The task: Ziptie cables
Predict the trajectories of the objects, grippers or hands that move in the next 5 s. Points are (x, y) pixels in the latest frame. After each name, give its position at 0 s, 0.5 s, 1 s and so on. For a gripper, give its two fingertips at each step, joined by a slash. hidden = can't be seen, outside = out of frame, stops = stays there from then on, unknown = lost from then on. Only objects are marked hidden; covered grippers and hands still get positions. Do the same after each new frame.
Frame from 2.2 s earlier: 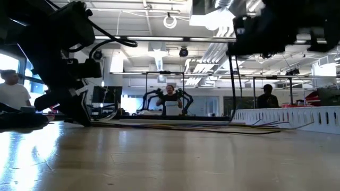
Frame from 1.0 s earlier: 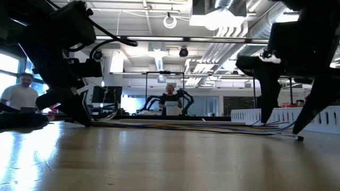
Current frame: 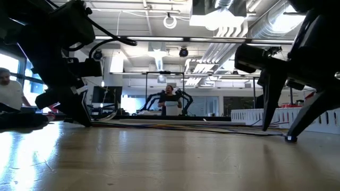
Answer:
black zip tie: (257, 132) (241, 129) (223, 97) (236, 52) (205, 56) (178, 70) (168, 95) (173, 103) (178, 111) (179, 112) (176, 109)
multicolored cable bundle: (190, 127) (190, 127) (193, 126) (213, 125) (222, 108) (213, 118) (204, 125) (203, 124) (202, 124) (200, 126) (193, 126)
white slotted plastic basket: (292, 118) (292, 118) (291, 118) (288, 118) (287, 118) stops
robot's left gripper: (89, 124)/(89, 124) (90, 124)/(90, 124) (94, 124)/(94, 124) (117, 109)/(117, 109) (168, 45)/(168, 45) (142, 71)/(142, 71) (101, 115)/(101, 115) (136, 89)/(136, 89) (110, 101)/(110, 101) (98, 122)/(94, 123) (128, 82)/(121, 81)
robot's right gripper: (287, 150)/(267, 141) (269, 156)/(268, 155) (214, 89)/(214, 89) outside outside (185, 11)/(185, 11) (175, 44)/(175, 44) (134, 71)/(134, 71) (171, 88)/(171, 88) (180, 96)/(180, 96) (175, 87)/(175, 87)

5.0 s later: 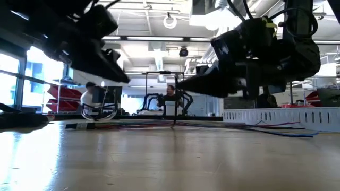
black zip tie: (176, 109) (175, 105) (175, 106) (174, 111) (175, 115) (178, 117) (173, 120) (167, 122) stops
robot's left gripper: (128, 82)/(121, 81) (168, 86)/(167, 87) (184, 93)/(185, 93) (183, 96)/(183, 96) (182, 103)/(182, 103) (188, 107)/(188, 107) (186, 109)/(186, 109) (178, 114)/(178, 114) stops
robot's right gripper: (175, 87)/(175, 87) (173, 74)/(173, 74) (173, 75)/(173, 75) (174, 89)/(174, 89) (181, 74)/(181, 74) (173, 83)/(173, 83) (172, 84)/(172, 84) (174, 115)/(175, 115) (160, 122)/(166, 126) (165, 119)/(170, 121) (159, 120)/(161, 124)

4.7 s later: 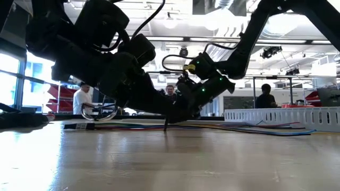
black zip tie: (166, 123) (165, 123) (165, 123) (159, 105) (159, 95) (160, 90) stops
multicolored cable bundle: (192, 127) (192, 127) (192, 127) (192, 126) (191, 122) (191, 118) stops
robot's left gripper: (178, 114)/(178, 114) (178, 114)/(178, 114) (178, 114)/(178, 114) (161, 81)/(161, 81) (161, 76)/(161, 76) (163, 69)/(163, 69) stops
robot's right gripper: (165, 119)/(168, 123) (159, 121)/(160, 125) (156, 127)/(156, 127) (160, 113)/(160, 113) (158, 99)/(158, 99) (159, 92)/(159, 92) (158, 89)/(158, 89) (156, 87)/(156, 87) stops

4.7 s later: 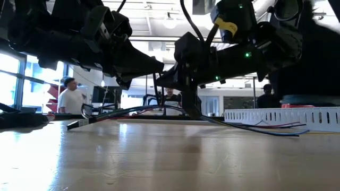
black zip tie: (159, 87) (159, 87) (159, 87) (159, 87) (158, 87) (158, 87) (158, 87) (157, 85) (156, 86) (153, 91) (153, 97)
multicolored cable bundle: (190, 116) (189, 116) (189, 116) (188, 116) (188, 116) (187, 117) (186, 116) (184, 116) (183, 116) (179, 120) (177, 125)
robot's left gripper: (163, 69)/(163, 69) (163, 68)/(163, 68) (163, 68)/(163, 68) (163, 68)/(163, 68) (163, 68)/(163, 68) (163, 68)/(163, 68) (163, 68)/(163, 68) (163, 68)/(163, 68) (162, 67)/(162, 67) (162, 82)/(162, 82) (161, 83)/(161, 83)
robot's right gripper: (156, 83)/(156, 83) (155, 82)/(155, 82) (156, 83)/(156, 83) (156, 83)/(156, 83) (154, 81)/(154, 81) (154, 82)/(154, 82) (154, 83)/(154, 83) (151, 81)/(151, 81) (150, 73)/(150, 73) (144, 72)/(144, 72) (144, 77)/(144, 74)

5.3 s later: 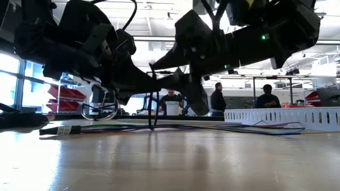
black zip tie: (154, 101) (154, 94) (170, 108) (180, 115) (178, 115) (173, 115) (175, 112) (176, 111) (178, 111) stops
robot's left gripper: (162, 87)/(162, 87) (162, 82)/(162, 82) (193, 102)/(193, 102) (203, 117)/(203, 117) (203, 117)/(203, 117) (193, 121)/(197, 119) (187, 109)/(192, 108) (188, 112)/(190, 110) (195, 86)/(196, 86) (198, 92)/(197, 97) (201, 100)/(200, 102)
robot's right gripper: (151, 89)/(152, 74) (173, 98)/(173, 87) (195, 109)/(198, 109) (203, 111)/(208, 111) (200, 106)/(200, 106) (202, 109)/(202, 109) (200, 107)/(200, 107) (200, 107)/(200, 107) (203, 114)/(203, 114) (200, 101)/(200, 101) (200, 101)/(200, 101)

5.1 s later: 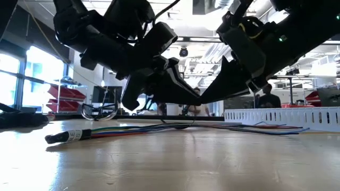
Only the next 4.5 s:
black zip tie: (178, 111) (175, 111) (176, 110) (177, 109) (177, 109) (178, 109) (179, 109) (181, 108) (189, 108) (223, 111)
multicolored cable bundle: (180, 127) (180, 127) (180, 127) (180, 127) (180, 127) (181, 127) (181, 127) (180, 127) (179, 126) (178, 121)
robot's left gripper: (200, 101)/(200, 102) (198, 105)/(198, 105) (199, 104)/(199, 104) (200, 103)/(200, 103) (200, 102)/(200, 102) (199, 105)/(199, 105) (199, 104)/(199, 105) (200, 102)/(200, 102) (201, 101)/(201, 102) (196, 108)/(196, 109)
robot's right gripper: (200, 101)/(200, 101) (224, 119)/(224, 119) (222, 94)/(220, 91) (213, 101)/(213, 94) (206, 103)/(206, 102) (231, 116)/(231, 116) (247, 106)/(246, 106) (206, 107)/(206, 100) (207, 103)/(207, 103) (293, 134)/(293, 134)

